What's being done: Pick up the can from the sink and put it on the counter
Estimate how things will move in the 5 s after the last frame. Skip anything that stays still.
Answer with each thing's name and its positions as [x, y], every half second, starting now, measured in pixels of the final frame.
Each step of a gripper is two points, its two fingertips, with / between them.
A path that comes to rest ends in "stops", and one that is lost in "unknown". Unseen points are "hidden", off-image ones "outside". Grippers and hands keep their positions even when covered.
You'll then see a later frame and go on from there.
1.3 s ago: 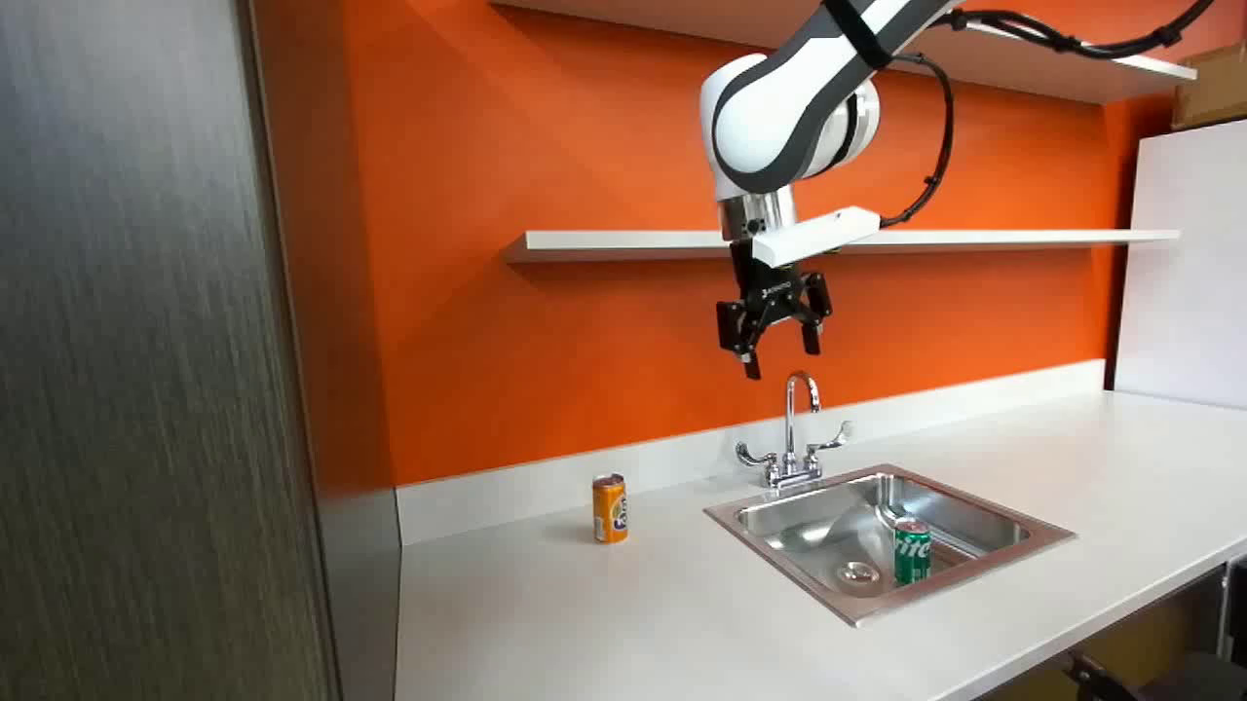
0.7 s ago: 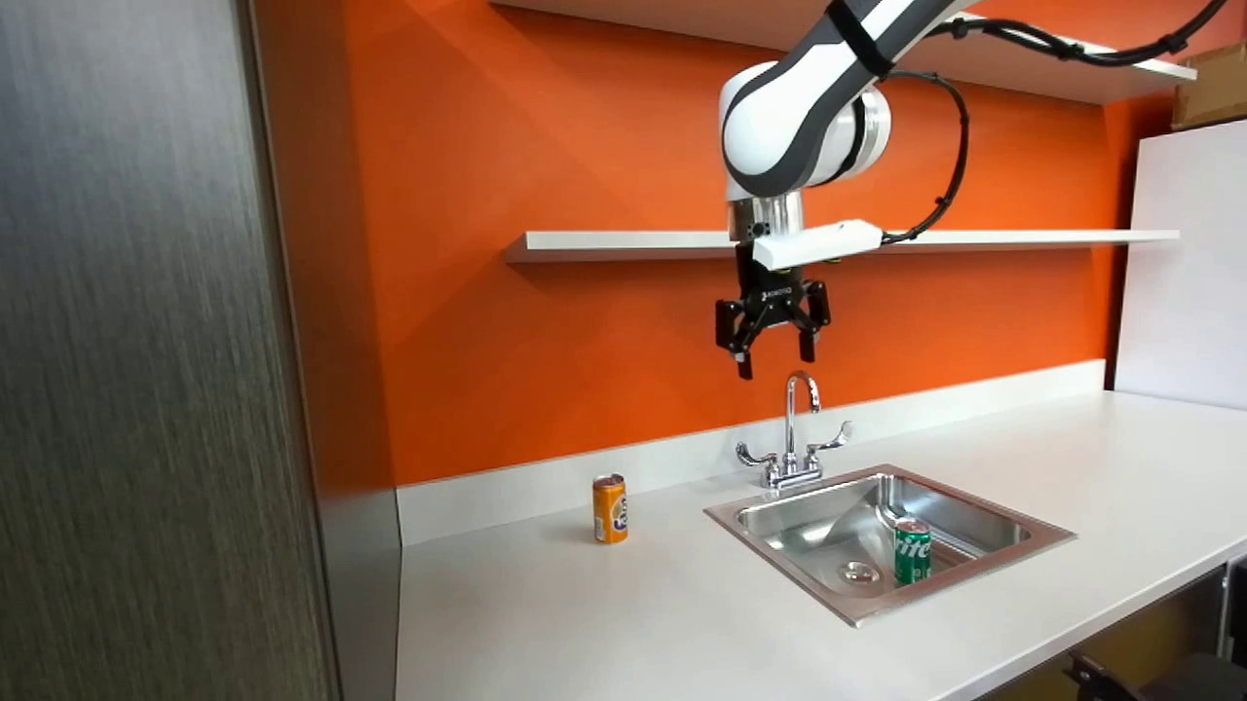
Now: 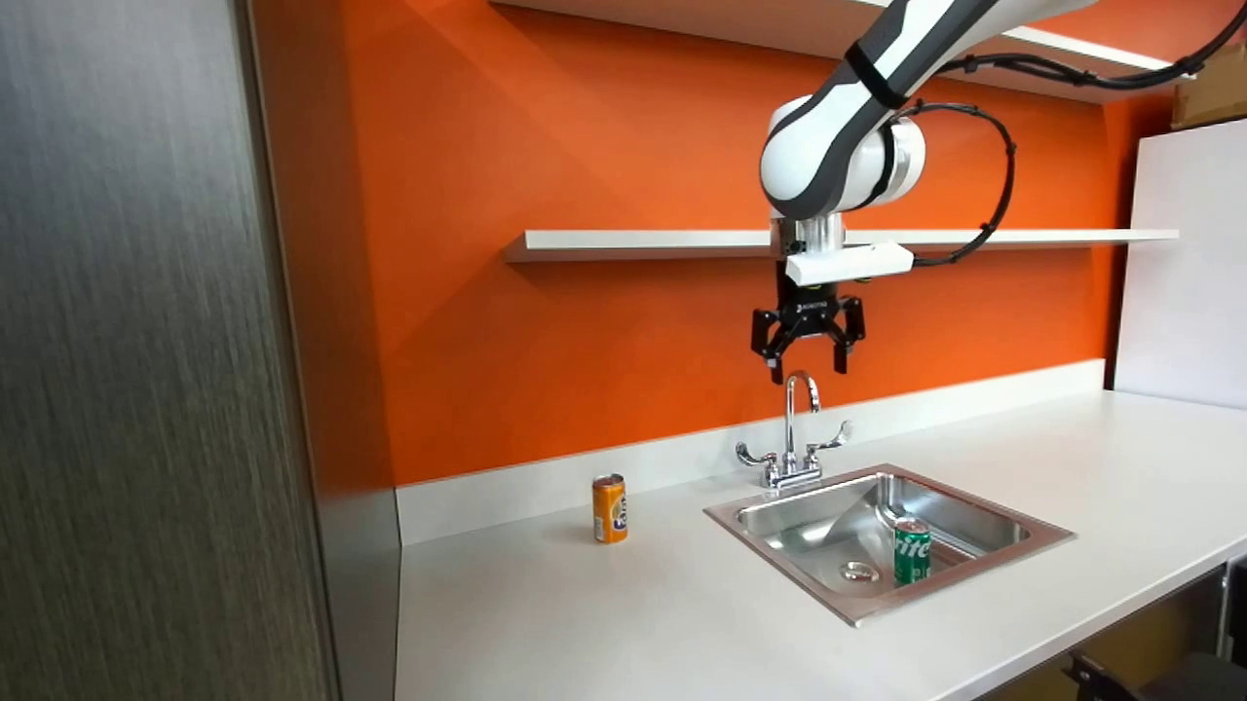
gripper: [836, 371]/[780, 382] [877, 387]/[819, 395] [924, 407]/[865, 413] [952, 432]/[893, 438] [950, 454]/[893, 461] [954, 479]/[898, 486] [948, 499]/[894, 505] [942, 513]/[889, 519] [938, 525]/[887, 532] [939, 533]/[887, 541] [938, 537]/[887, 545]

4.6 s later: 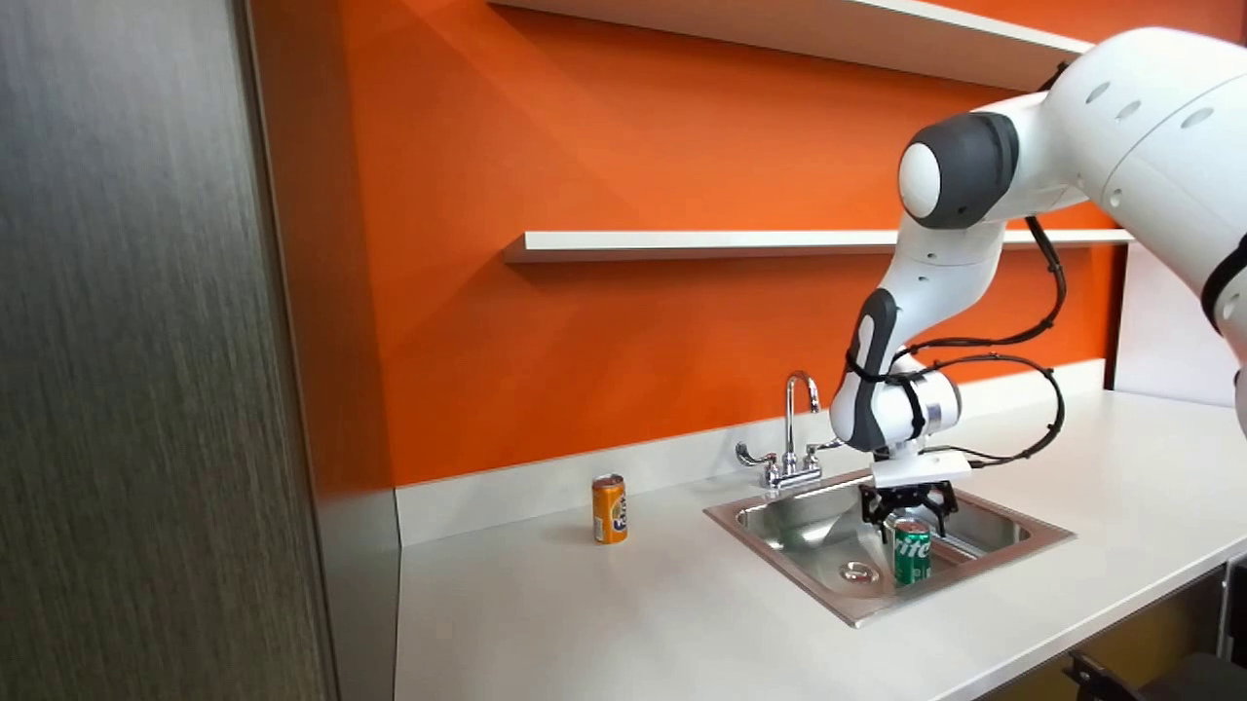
green Sprite can: [912, 553] [911, 553] [909, 552] [894, 539] [883, 525] [864, 508] [833, 503] [794, 510] [770, 523] [761, 540] [752, 556]
gripper: [939, 534]/[887, 542] [938, 538]/[887, 546] [928, 544]/[894, 549] [914, 532]/[880, 538] [901, 516]/[867, 522] [883, 498]/[849, 505] [851, 484]/[819, 496] [804, 491]/[775, 508] [773, 507]/[745, 526] [765, 534]/[737, 556] [768, 533]/[734, 559]

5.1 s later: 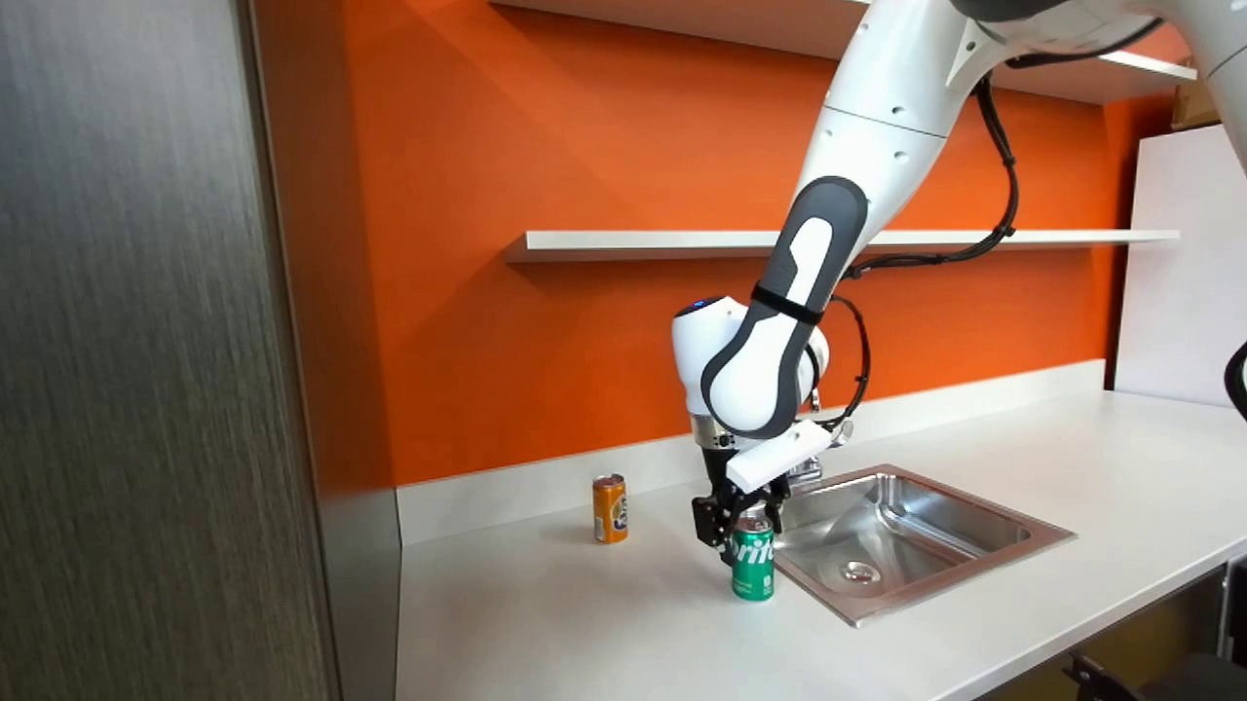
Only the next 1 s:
gripper: [771, 530]/[731, 560] [773, 493]/[729, 522] [781, 451]/[734, 479]

